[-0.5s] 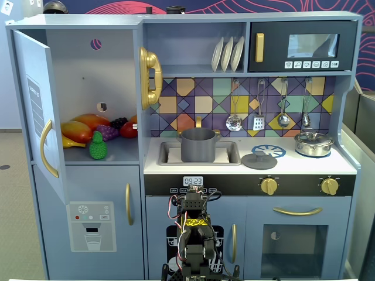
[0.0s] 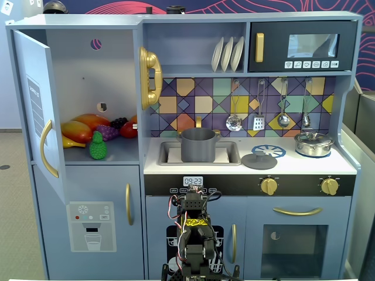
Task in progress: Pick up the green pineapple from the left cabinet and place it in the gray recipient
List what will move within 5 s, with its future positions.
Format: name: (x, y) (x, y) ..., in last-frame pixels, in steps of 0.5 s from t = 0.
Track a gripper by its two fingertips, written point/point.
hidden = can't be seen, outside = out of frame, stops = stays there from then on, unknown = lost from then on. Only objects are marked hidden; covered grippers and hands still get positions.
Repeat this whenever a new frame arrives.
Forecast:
green toy pineapple: (98, 146) (98, 146) (98, 146) (98, 146) (98, 146) (107, 132) (160, 117) hidden hidden hidden hidden
black robot gripper: (191, 188)/(195, 188) (156, 176)/(166, 174) (122, 163)/(138, 159) (87, 150)/(110, 144) (88, 149)/(108, 145) (96, 137)/(117, 132) (150, 118)/(170, 117) (183, 116)/(204, 116) (188, 124)/(199, 124) (189, 158)/(195, 158) (190, 190)/(193, 190)

